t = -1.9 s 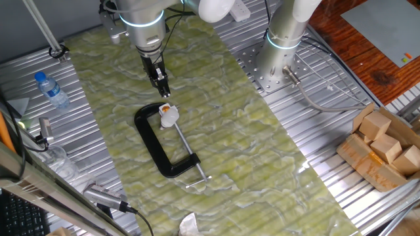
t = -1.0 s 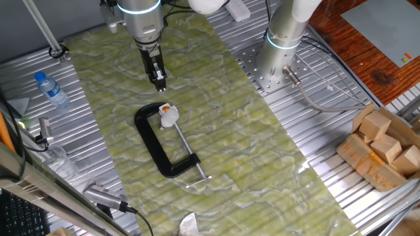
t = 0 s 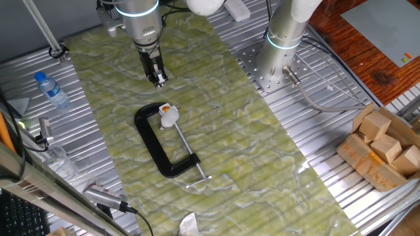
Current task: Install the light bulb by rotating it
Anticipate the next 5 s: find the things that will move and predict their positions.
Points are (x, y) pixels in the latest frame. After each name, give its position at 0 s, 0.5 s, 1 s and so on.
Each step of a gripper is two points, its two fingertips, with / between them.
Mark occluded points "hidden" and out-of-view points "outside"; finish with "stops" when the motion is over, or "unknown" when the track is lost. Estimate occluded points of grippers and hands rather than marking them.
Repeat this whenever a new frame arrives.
black two-finger gripper: (161, 88)/(156, 75) (161, 88)/(156, 75) (162, 89)/(156, 75) (162, 89)/(156, 75) (163, 88)/(156, 75) (164, 89)/(157, 76) (169, 92)/(162, 79) (175, 100)/(167, 86) (176, 103)/(168, 90) (176, 108)/(169, 94) (175, 114)/(168, 100)

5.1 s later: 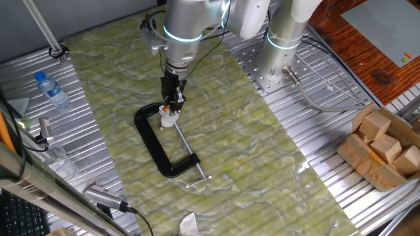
black two-finger gripper: (175, 115)/(167, 101) (175, 117)/(167, 104) (175, 118)/(167, 104) (175, 119)/(167, 105) (175, 120)/(167, 106) (175, 122)/(167, 109) (175, 123)/(167, 110) (175, 122)/(167, 110) (173, 123)/(167, 111) (173, 122)/(165, 110) (171, 121)/(163, 109)

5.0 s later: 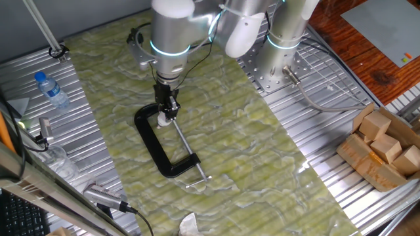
white light bulb: (165, 117) (165, 117) (164, 115) (163, 113) (162, 111) (162, 106) (163, 102) (164, 100) stops
black two-finger gripper: (171, 121)/(163, 109) (169, 120)/(162, 109) (169, 119)/(161, 108) (168, 117)/(160, 107) (167, 115)/(159, 104) (167, 109)/(159, 99) (167, 107)/(160, 97) (168, 105)/(160, 95) stops

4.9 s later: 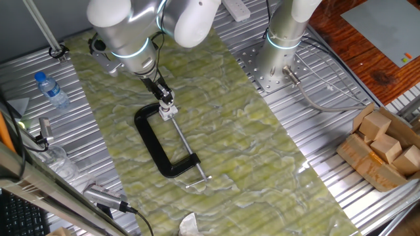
black two-finger gripper: (171, 106)/(163, 95) (171, 106)/(163, 95) (171, 106)/(163, 96) (169, 106)/(162, 96) (168, 107)/(161, 97) (168, 108)/(161, 98) (168, 108)/(161, 98) (169, 108)/(160, 96) (172, 106)/(158, 95) (174, 103)/(155, 95) (176, 101)/(154, 95)

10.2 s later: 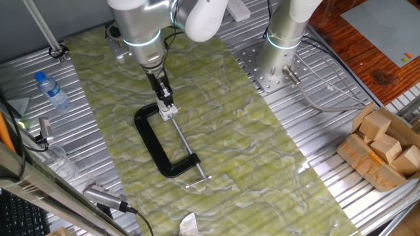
black two-finger gripper: (169, 108)/(163, 96) (169, 108)/(163, 96) (169, 108)/(163, 96) (169, 108)/(163, 96) (170, 108)/(163, 95) (171, 108)/(162, 93) (173, 107)/(161, 93) (175, 105)/(158, 93) (176, 102)/(154, 95) (175, 98)/(151, 96) (174, 99)/(151, 98)

